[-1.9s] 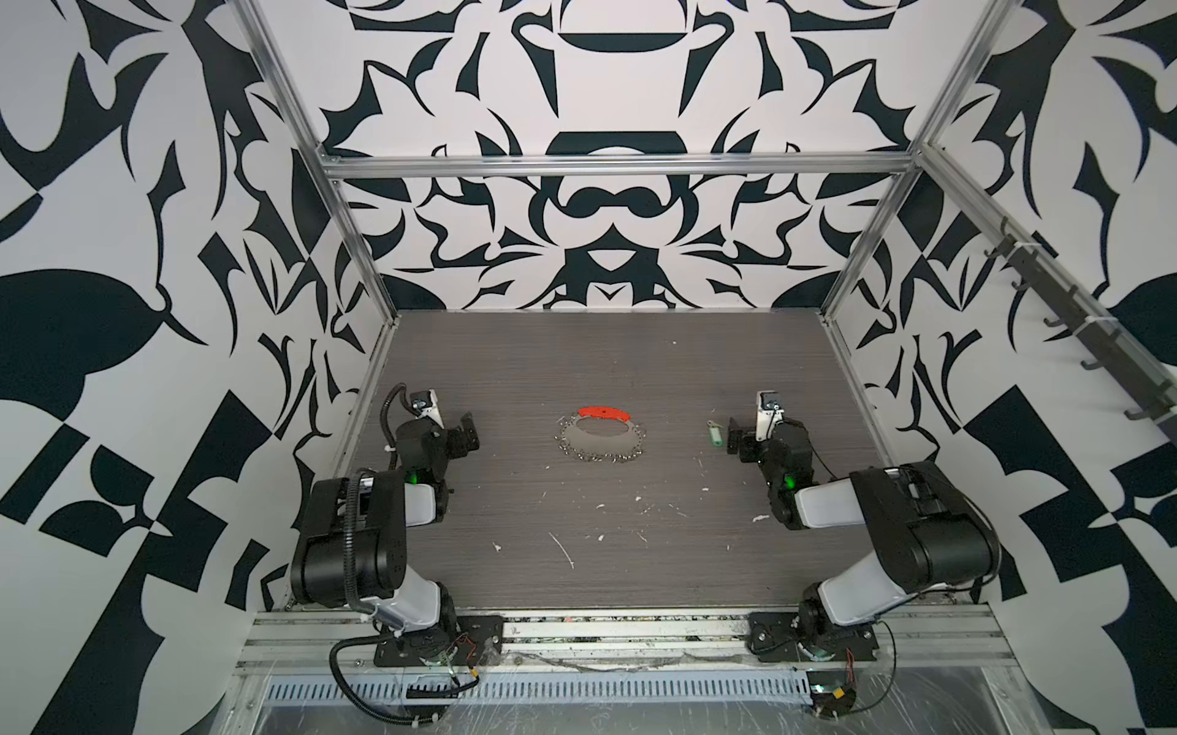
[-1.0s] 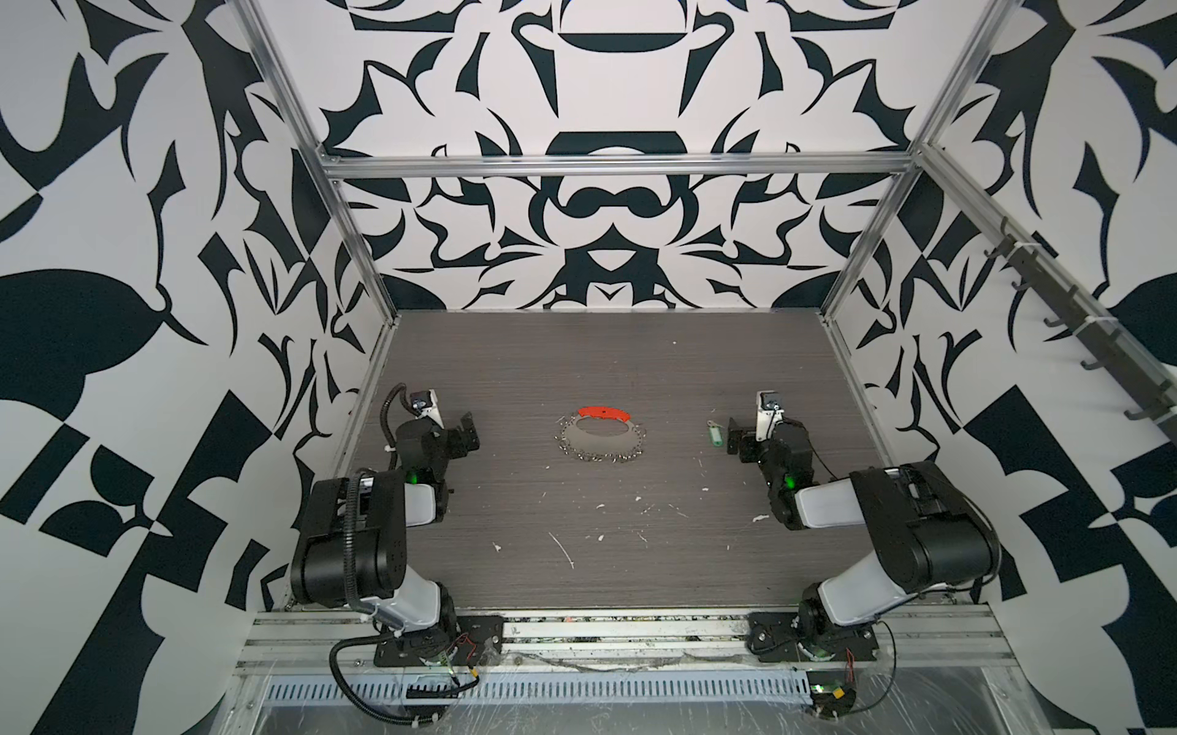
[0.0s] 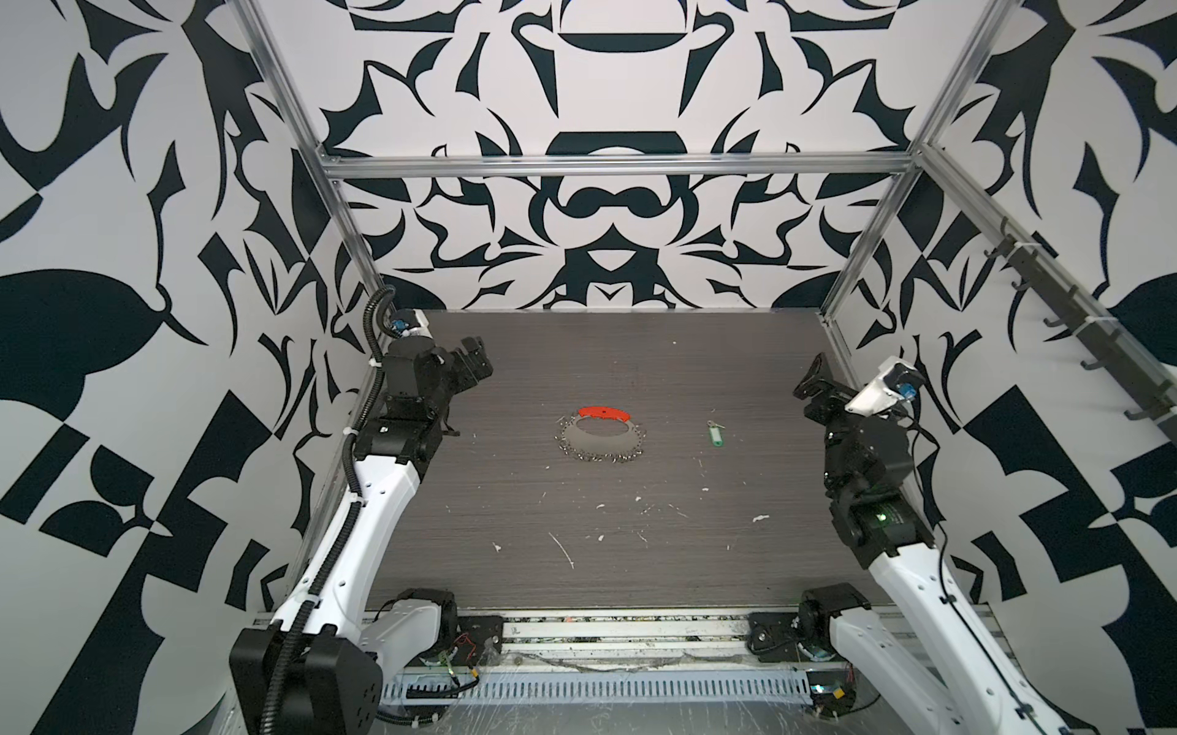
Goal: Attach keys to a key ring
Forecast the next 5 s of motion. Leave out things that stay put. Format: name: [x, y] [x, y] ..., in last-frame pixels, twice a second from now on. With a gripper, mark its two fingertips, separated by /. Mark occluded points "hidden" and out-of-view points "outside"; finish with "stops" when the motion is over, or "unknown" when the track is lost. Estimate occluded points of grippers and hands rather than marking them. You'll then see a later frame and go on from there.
large metal key ring with red handle: [601, 435] [601, 435] [601, 435] [601, 435] [601, 435] [601, 435] [601, 435] hidden [636, 408] [614, 433] [613, 429]
left gripper: [467, 338]/[482, 340] [568, 387]/[575, 400] [627, 417]/[633, 428] [637, 423]/[642, 434] [639, 428]/[644, 438] [642, 432]/[646, 442] [644, 437]/[648, 446] [639, 443]/[639, 449] [618, 399]/[617, 403] stops
right gripper: [820, 353]/[809, 371] [757, 409]/[748, 428] [738, 435]/[730, 453] [733, 426]/[728, 444] [732, 425]/[727, 443] [731, 424]/[726, 442] [730, 423]/[725, 441] [738, 426]/[731, 444] [722, 395]/[720, 405] [665, 380]/[665, 386] [638, 384]/[638, 390]

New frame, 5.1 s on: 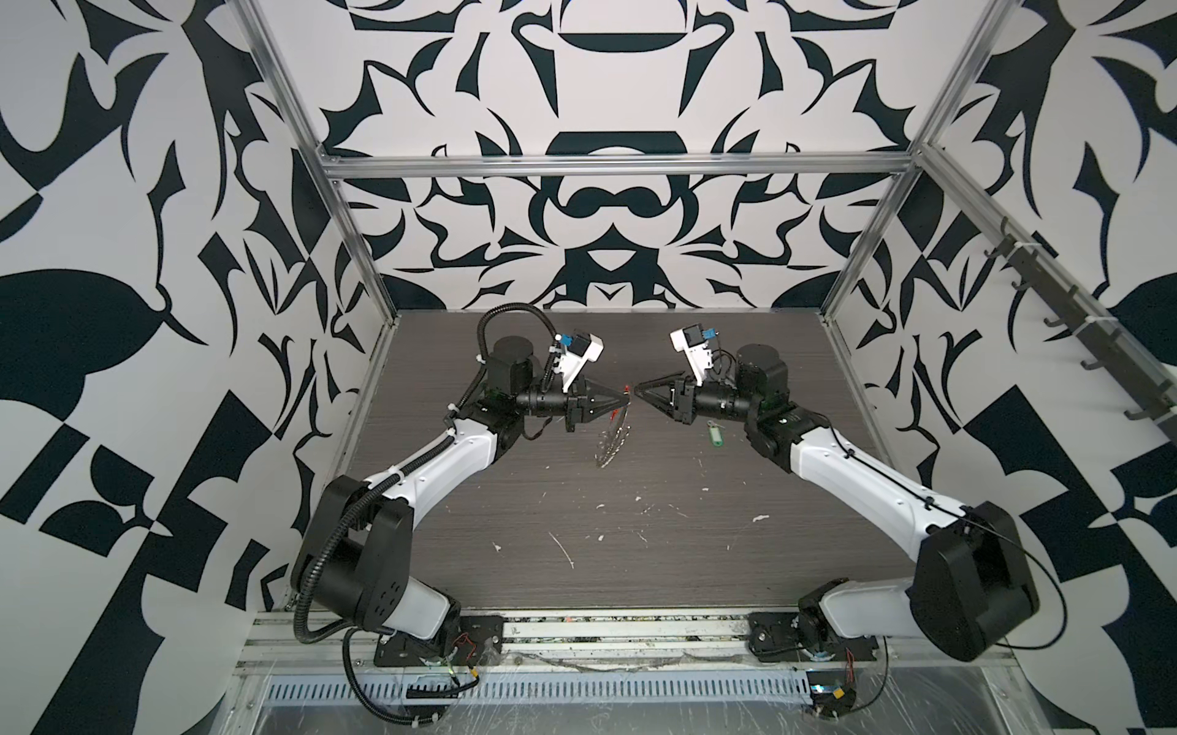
large metal key ring with red handle: [614, 426] [629, 426] [624, 420] [623, 411] [628, 407] [633, 412] [641, 423] [654, 455] [664, 480] stops
left gripper: [627, 397]/[627, 401] [629, 389]/[629, 393] [628, 384]/[628, 388] [628, 376]/[628, 379] [626, 368]/[627, 373] [618, 365]/[621, 372] [609, 365]/[612, 374] [590, 380]/[593, 388] [570, 400]/[572, 408] [545, 438]/[547, 447] [541, 447]/[542, 456]
right gripper: [635, 386]/[635, 391] [633, 385]/[633, 391] [629, 383]/[629, 389] [629, 376]/[629, 381] [633, 371]/[633, 376] [640, 375]/[640, 380] [648, 385]/[648, 389] [661, 415]/[662, 421] [664, 445]/[666, 452] [630, 466]/[636, 473] [622, 463]/[629, 470]

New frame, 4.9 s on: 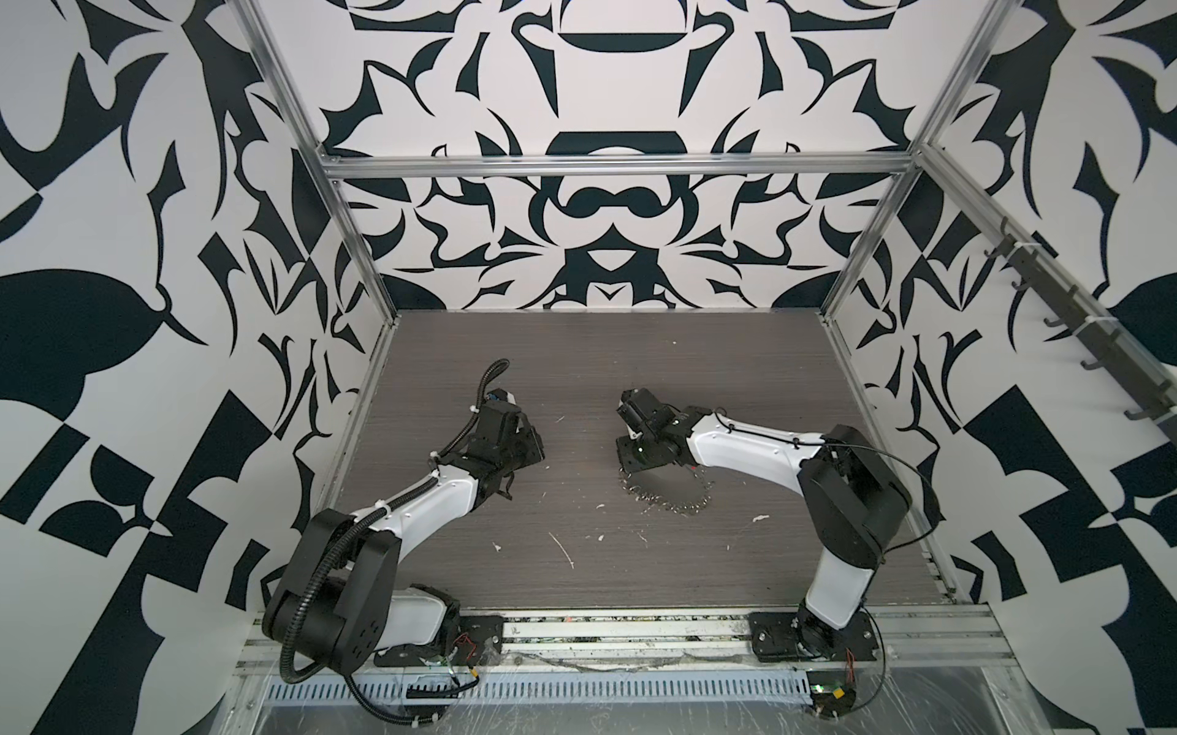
left gripper: [541, 447]/[542, 456] [541, 447]/[542, 456] [541, 447]/[542, 456] [541, 447]/[542, 456] [542, 447]/[544, 456] [579, 454]/[577, 459] stops
right gripper: [622, 463]/[629, 470] [622, 462]/[629, 469] [617, 462]/[625, 469] [612, 463]/[620, 470] [611, 456]/[618, 463] [623, 470]/[629, 476] [610, 463]/[614, 469] [596, 456]/[600, 461] stops

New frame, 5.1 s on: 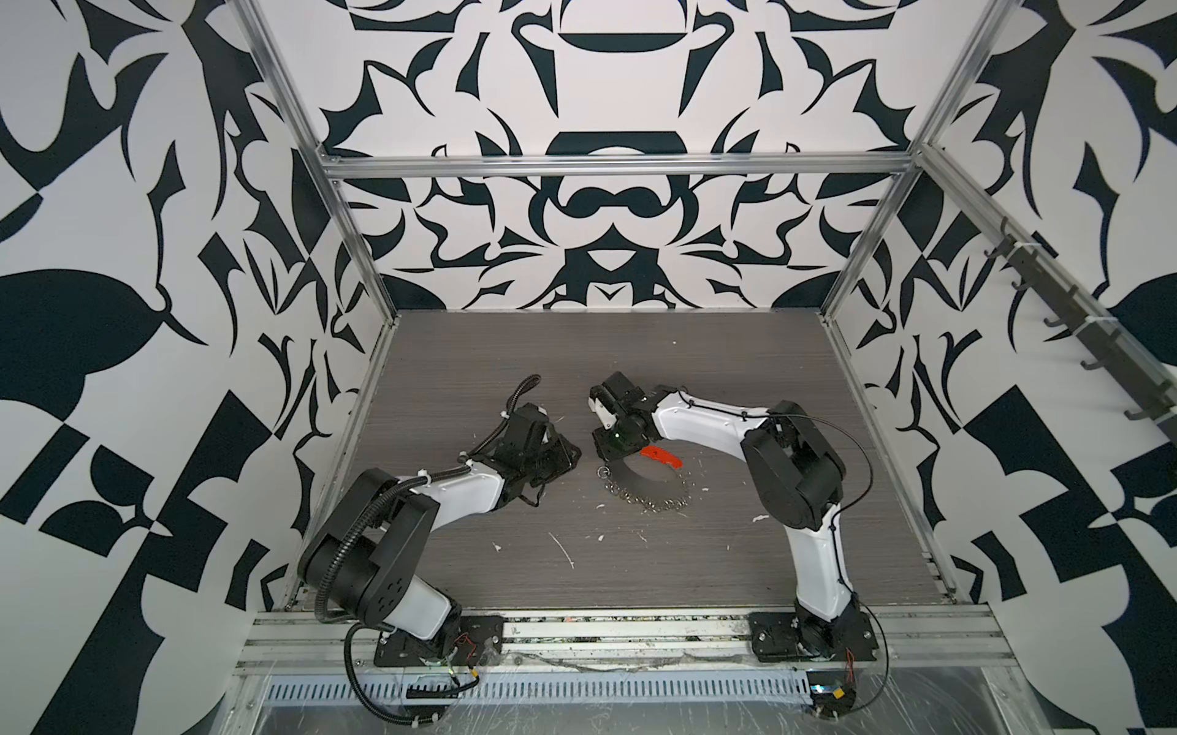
large metal key ring with red handle: [647, 478] [647, 478] [647, 478] [602, 447] [558, 421] [593, 455] [596, 458] [596, 458] [596, 458] [592, 439] [616, 388]
left gripper: [581, 450]/[579, 456] [578, 449]/[576, 454] [575, 447]/[573, 453] [546, 429]/[546, 436] [521, 416]/[522, 423] [550, 439]/[550, 447] [576, 426]/[576, 434] [592, 426]/[590, 432] [592, 426]/[590, 432] [577, 408]/[577, 413] [577, 336]/[577, 342]
right gripper: [598, 452]/[603, 459] [598, 454]/[603, 460] [598, 455]/[603, 461] [585, 432]/[589, 438] [582, 420]/[585, 426] [619, 474]/[623, 480] [625, 472]/[627, 478] [635, 481]/[636, 487] [627, 485]/[631, 491] [627, 448]/[629, 454] [609, 360]/[609, 366]

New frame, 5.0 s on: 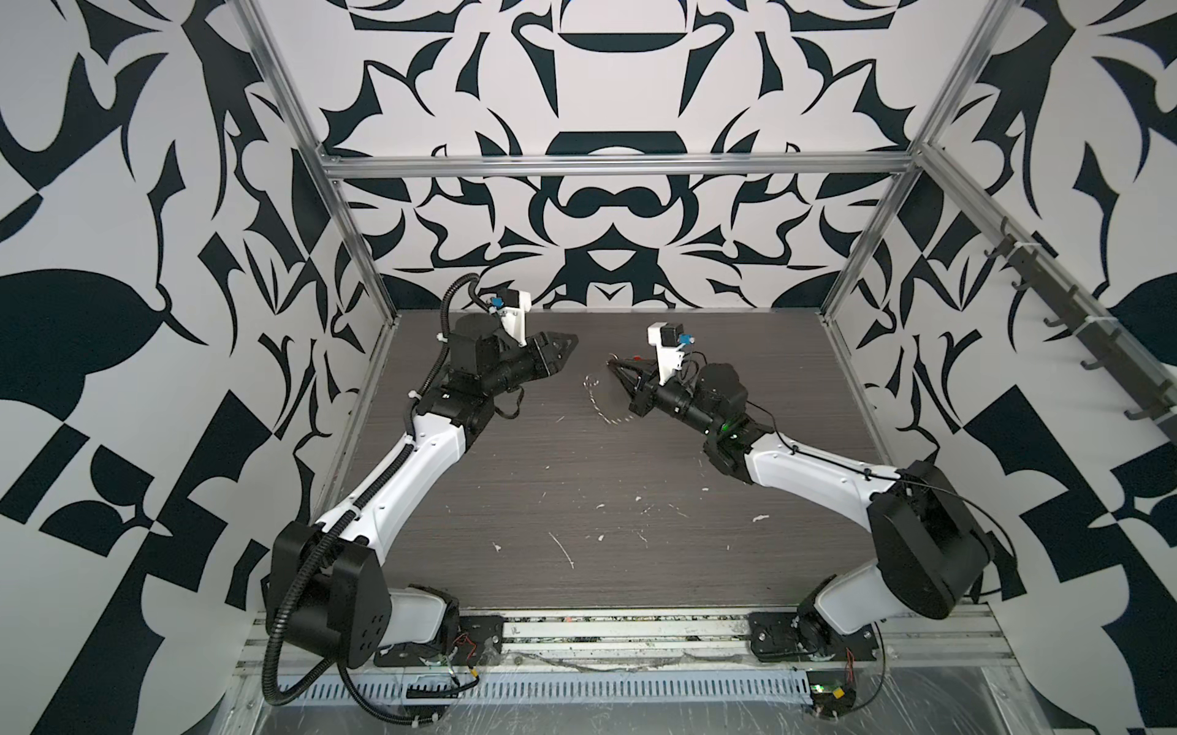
large metal key ring with red handle: [616, 388] [618, 377] [613, 376] [611, 379] [609, 379] [603, 373] [583, 363] [585, 366] [585, 375] stops
right gripper: [609, 360]/[609, 366] [613, 342]/[612, 349] [603, 338]/[601, 345] [603, 339]/[601, 345] [604, 338]/[602, 344] [600, 333]/[598, 338] [599, 334]/[597, 339] [601, 338]/[600, 344] [594, 337]/[592, 343] [596, 344]/[594, 351] [611, 344]/[610, 353]

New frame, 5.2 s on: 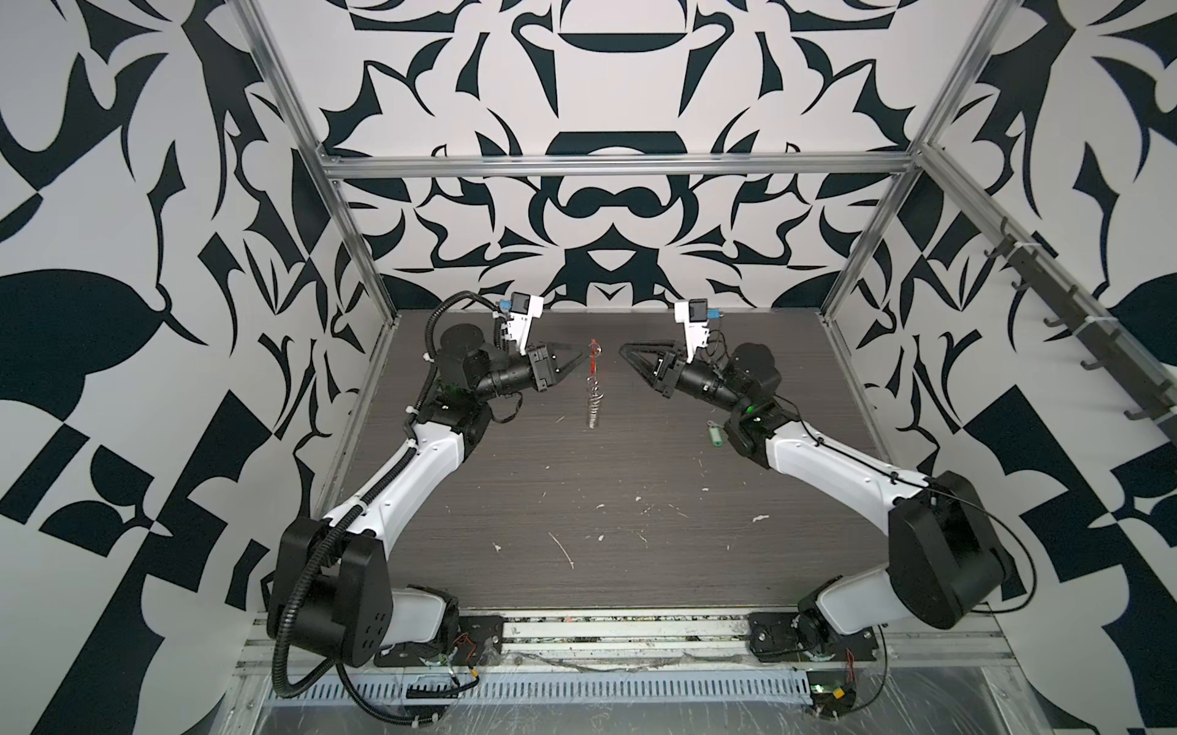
left gripper: [588, 349]/[588, 355] [596, 356]/[596, 362] [600, 363]/[600, 367] [596, 364]/[596, 369] [599, 364]/[599, 369] [601, 367]/[601, 371] [591, 356]/[591, 361] [584, 348]/[584, 354] [589, 348]/[590, 355] [585, 343]/[586, 352] [568, 334]/[568, 344]
right gripper: [620, 344]/[620, 353] [616, 340]/[614, 349] [612, 344]/[611, 355] [609, 347]/[609, 357] [608, 356]/[609, 365] [603, 360]/[605, 369] [599, 364]/[600, 371] [596, 364]/[596, 369] [604, 355]/[604, 360] [611, 348]/[610, 354] [614, 347]/[612, 353]

